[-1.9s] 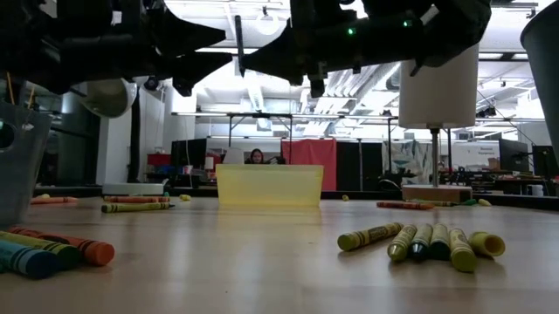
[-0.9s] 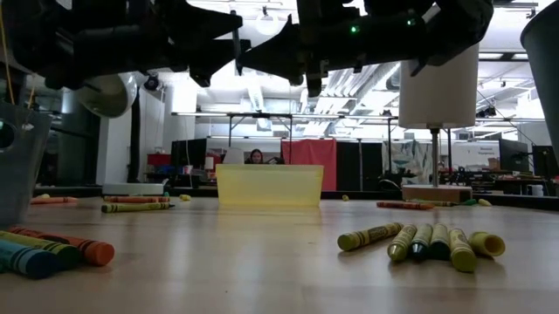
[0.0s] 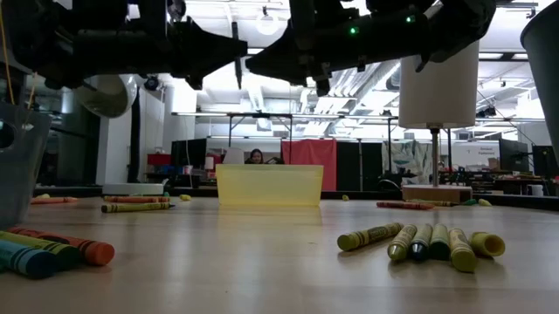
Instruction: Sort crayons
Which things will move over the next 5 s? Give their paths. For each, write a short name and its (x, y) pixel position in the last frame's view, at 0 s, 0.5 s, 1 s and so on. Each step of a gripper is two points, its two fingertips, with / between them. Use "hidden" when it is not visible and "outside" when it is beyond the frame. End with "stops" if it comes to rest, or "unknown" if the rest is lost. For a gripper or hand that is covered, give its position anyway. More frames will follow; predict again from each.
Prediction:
robot's left gripper: (247, 50)/(247, 50) (209, 54)/(209, 54) outside outside outside outside outside outside outside outside (149, 69)/(132, 61)
robot's right gripper: (249, 66)/(252, 70) (302, 56)/(313, 64) (305, 60)/(316, 68) (305, 61)/(316, 69) (308, 72)/(319, 79) stops

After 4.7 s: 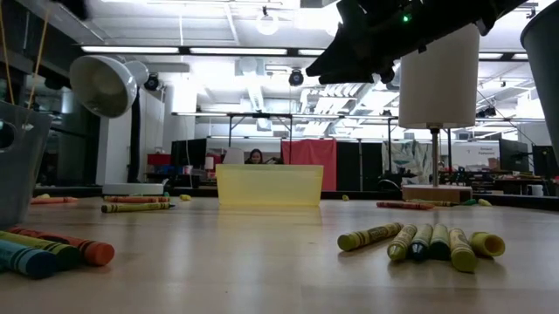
blue crayon: (17, 257) (17, 257) (17, 257) (17, 257) (17, 257) (17, 257) (17, 257) (18, 255) (21, 246) stops
green crayon with yellow wrapper: (31, 249) (31, 249) (31, 249) (31, 249) (31, 249) (31, 249) (31, 249) (44, 246) (103, 236) (140, 229) (173, 223)
orange crayon: (59, 245) (59, 245) (59, 245) (59, 245) (59, 245) (59, 245) (59, 245) (73, 243) (145, 232) (221, 219) (274, 210)
robot's left gripper: (92, 19)/(66, 4) (151, 100)/(132, 92) (193, 39)/(187, 37) (179, 36)/(182, 30) (169, 15)/(171, 7) (169, 13)/(171, 5) (160, 17)/(160, 4) (156, 8)/outside stops
robot's right gripper: (307, 73)/(318, 80) (307, 76)/(318, 83) (289, 4)/(288, 33) outside/(196, 49) outside/(70, 109) (31, 132)/(58, 155) outside outside (59, 240)/(59, 240) (48, 139)/(48, 139) outside

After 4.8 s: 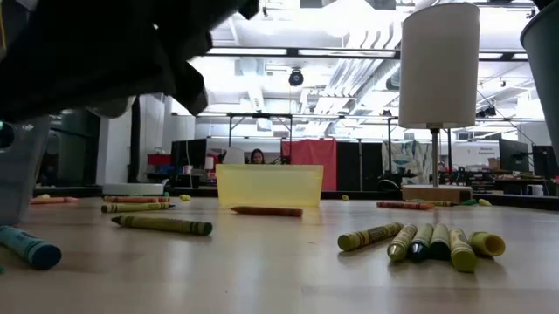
blue crayon: (23, 246) (24, 247) (51, 243) (114, 233) (177, 223) (265, 180) (286, 93) (252, 55) (246, 43) (239, 31) (239, 31)
green crayon with yellow wrapper: (162, 225) (190, 221) (213, 217) (231, 213) (249, 210) (259, 208) (267, 207) (275, 206) (279, 205) stops
orange crayon: (266, 211) (286, 207) (298, 205) stops
robot's left gripper: (156, 7)/outside (156, 7)/outside (156, 8)/outside (156, 8)/outside outside outside (157, 36)/(154, 25) (178, 55)/(170, 41) (206, 64)/(198, 50) (205, 48)/(198, 33) (205, 48)/(197, 34)
robot's right gripper: outside outside/(30, 197) (7, 270)/(69, 253) (112, 270)/(115, 268) (200, 221)/(200, 220) (270, 175)/(270, 175) (285, 95)/(285, 95) (247, 48)/(247, 48) (241, 40)/(241, 40) (240, 33)/(240, 33) (240, 33)/(240, 33)

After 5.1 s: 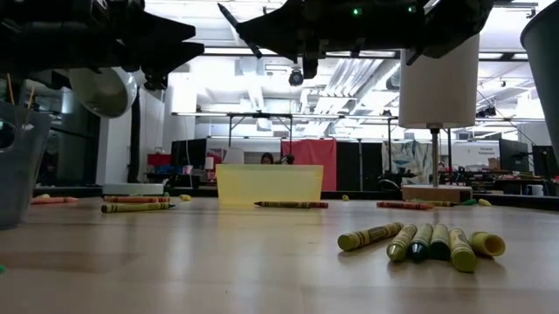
blue crayon: (239, 31) (196, 52) (153, 73) (118, 90) hidden hidden hidden hidden hidden hidden hidden
robot's left gripper: (205, 48)/(197, 34) (197, 27)/(185, 11) outside outside outside outside outside outside outside outside outside
robot's right gripper: (240, 32)/(240, 32) (239, 43)/(239, 43) (230, 81)/(230, 81) (48, 31)/(48, 31) outside outside outside outside (95, 114)/(111, 110) (197, 127)/(205, 118) (340, 84)/(350, 95)

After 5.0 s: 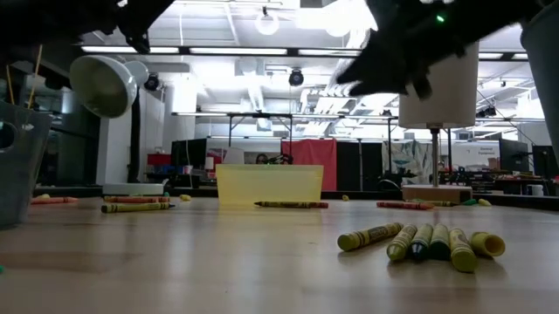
dark-tipped crayon with yellow wrapper: (137, 208) (137, 208) (137, 208) (137, 208) (137, 208) (137, 208) (137, 208) (137, 208) (140, 192) (173, 126) (215, 49)
robot's left gripper: outside (182, 14)/outside (182, 15)/outside (182, 15)/outside (182, 15)/outside (188, 92)/(187, 79) (160, 163)/(167, 158) (150, 202)/(158, 205) (137, 217)/(138, 218) (211, 107)/(211, 107) (217, 33)/(217, 33)
robot's right gripper: (340, 84)/(350, 95) (330, 74)/(338, 87) (328, 55)/(331, 68) (328, 55)/(331, 69) (328, 60)/(332, 73) (326, 63)/(332, 76) (326, 64)/(332, 78) (326, 64)/(332, 77) (326, 64)/(332, 78) (326, 64)/(331, 78) (325, 51)/(328, 69)

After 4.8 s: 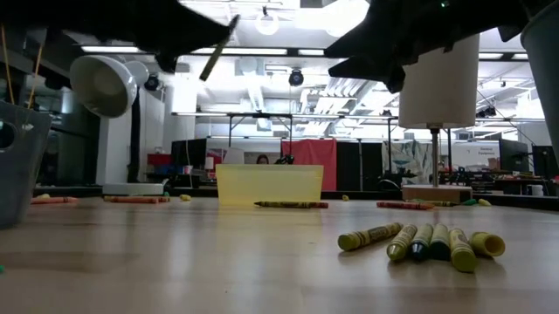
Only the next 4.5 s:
dark-tipped crayon with yellow wrapper: (219, 49) (209, 49) (209, 49) (233, 69) (267, 110) (273, 144) (268, 160) hidden hidden hidden
robot's left gripper: (230, 37)/(230, 37) (217, 36)/(217, 36) (217, 37)/(217, 37) (243, 61)/(243, 61) (280, 96)/(280, 96) (279, 147)/(279, 147) (276, 152)/(276, 152) (265, 164)/(265, 164) (265, 165)/(265, 165) (261, 168)/(261, 168)

